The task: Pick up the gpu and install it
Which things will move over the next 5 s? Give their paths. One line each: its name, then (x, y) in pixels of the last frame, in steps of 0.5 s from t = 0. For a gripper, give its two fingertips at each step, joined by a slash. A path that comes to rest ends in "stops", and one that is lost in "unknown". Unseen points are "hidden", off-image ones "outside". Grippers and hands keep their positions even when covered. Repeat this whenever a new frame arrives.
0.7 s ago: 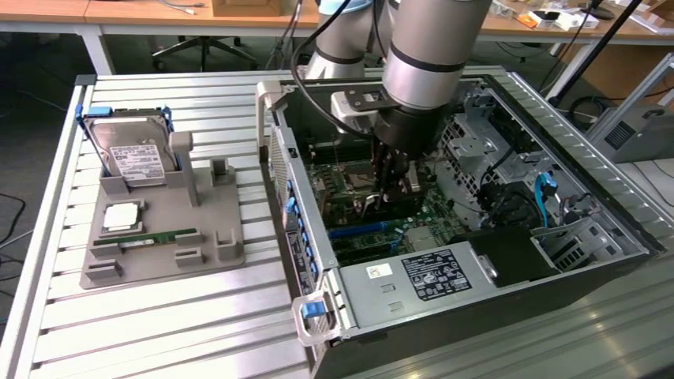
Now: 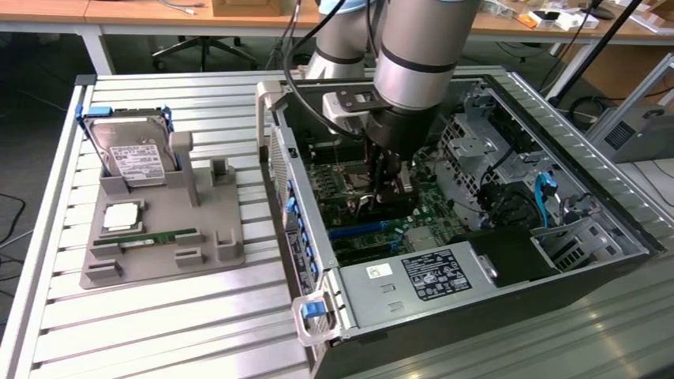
black graphics card: (370, 205) (367, 207) (366, 209) (364, 212) (363, 214) stops
gripper: (373, 194)/(377, 203) (370, 195)/(374, 204) (369, 197)/(373, 206) (368, 199)/(372, 208) (367, 202)/(370, 211) stops

